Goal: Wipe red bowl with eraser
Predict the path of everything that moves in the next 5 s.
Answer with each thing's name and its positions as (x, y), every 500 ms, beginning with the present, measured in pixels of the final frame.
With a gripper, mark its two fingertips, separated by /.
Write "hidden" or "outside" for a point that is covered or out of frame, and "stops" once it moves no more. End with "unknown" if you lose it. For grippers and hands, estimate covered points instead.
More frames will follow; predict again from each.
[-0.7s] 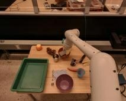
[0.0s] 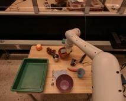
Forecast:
grey block eraser: (64, 51) (61, 50) (59, 49) (60, 52) (63, 52) (63, 51) (61, 50) (62, 50) (64, 51) (64, 51) (62, 49)
robot's right gripper: (66, 49)/(66, 49) (64, 48)/(64, 47) (62, 47)/(61, 47) (62, 50)/(62, 50) (66, 51)/(66, 50) (66, 48)/(66, 48) (63, 48)/(63, 47) (61, 49)/(61, 48) (65, 51)/(65, 50) (67, 48)/(67, 48) (64, 47)/(64, 46)

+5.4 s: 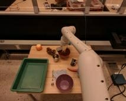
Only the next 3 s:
grey block eraser: (60, 49) (63, 50) (66, 51) (63, 50) (61, 51) (63, 53) (68, 52)
robot's right gripper: (62, 47)/(62, 47) (63, 49)/(63, 49) (68, 48)/(68, 48) (67, 47)/(66, 46) (62, 48)/(62, 48) (65, 51)/(65, 50) (70, 50)/(69, 49)

